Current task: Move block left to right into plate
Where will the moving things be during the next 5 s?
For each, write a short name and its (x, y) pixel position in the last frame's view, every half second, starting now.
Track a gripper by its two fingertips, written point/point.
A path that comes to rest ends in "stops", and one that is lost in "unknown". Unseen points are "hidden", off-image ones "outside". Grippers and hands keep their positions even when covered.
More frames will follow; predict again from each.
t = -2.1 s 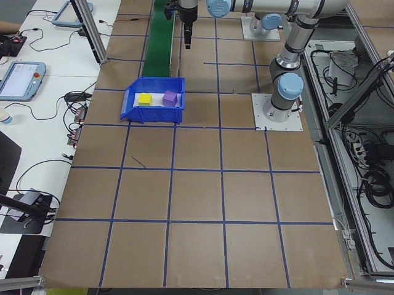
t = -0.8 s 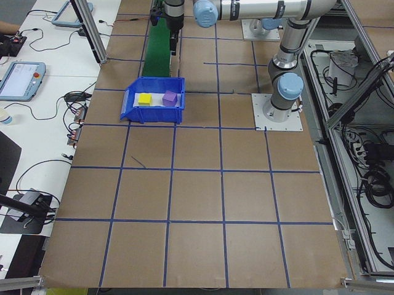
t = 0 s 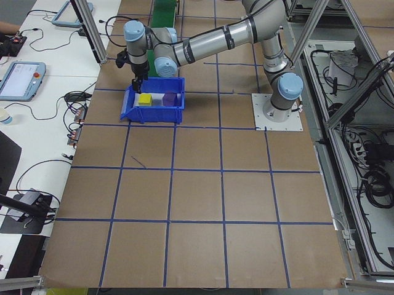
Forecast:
yellow block: (145, 100) (145, 100) (145, 94) (144, 84) (145, 74) (151, 60) (154, 60) (157, 60) (159, 59) (159, 55) hidden
robot's left gripper: (139, 92)/(146, 80) (142, 104)/(147, 95) (144, 105)/(146, 100) (139, 97)/(142, 92) (143, 75)/(145, 70) (150, 63)/(152, 58) (157, 64)/(159, 58) (156, 64)/(160, 53) (147, 61)/(152, 50) (144, 80)/(152, 69) (158, 98)/(168, 87)

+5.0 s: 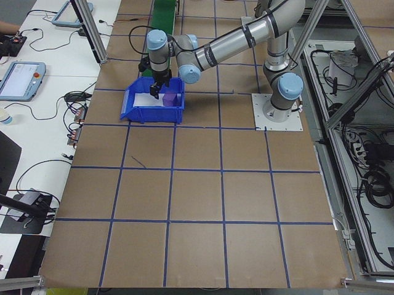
yellow block: hidden hidden hidden (161, 40) (161, 37) (162, 34) (162, 30) hidden hidden hidden hidden
purple block: (170, 99) (170, 99) (170, 99) (170, 99) (162, 95) (156, 79) (151, 61) (153, 60) (155, 61) (158, 62) (158, 58)
robot's left gripper: (158, 98)/(167, 87) (167, 103)/(176, 92) (169, 103)/(176, 93) (170, 101)/(174, 97) (163, 98)/(166, 93) (151, 78)/(154, 73) (151, 61)/(153, 56) (157, 64)/(160, 59) (155, 67)/(160, 56) (153, 62)/(158, 51) (158, 45)/(163, 34)

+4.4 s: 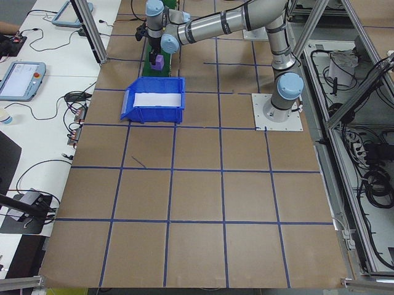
purple block: (158, 62) (158, 58) (158, 55) (158, 51) (159, 47) (159, 44) (160, 40) (160, 36) (160, 33) (161, 30) (161, 27)
robot's left gripper: (154, 64)/(159, 53) (156, 47)/(161, 36) (177, 42)/(181, 29) (184, 44)/(187, 31) (184, 44)/(186, 32) stops
robot's right gripper: outside outside outside outside outside outside (164, 0)/outside (164, 5)/(164, 3) (166, 0)/outside outside outside

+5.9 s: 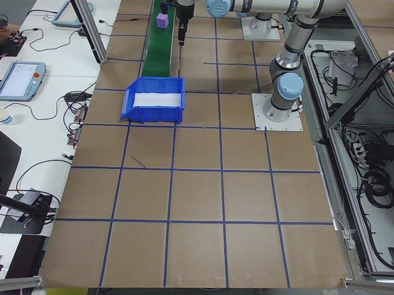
purple block: (163, 21) (163, 18) (163, 15) (164, 12) (164, 9) (164, 7) hidden hidden hidden hidden hidden
robot's right gripper: outside outside outside outside outside outside outside (163, 3)/(165, 2) (167, 3)/(167, 2) outside outside

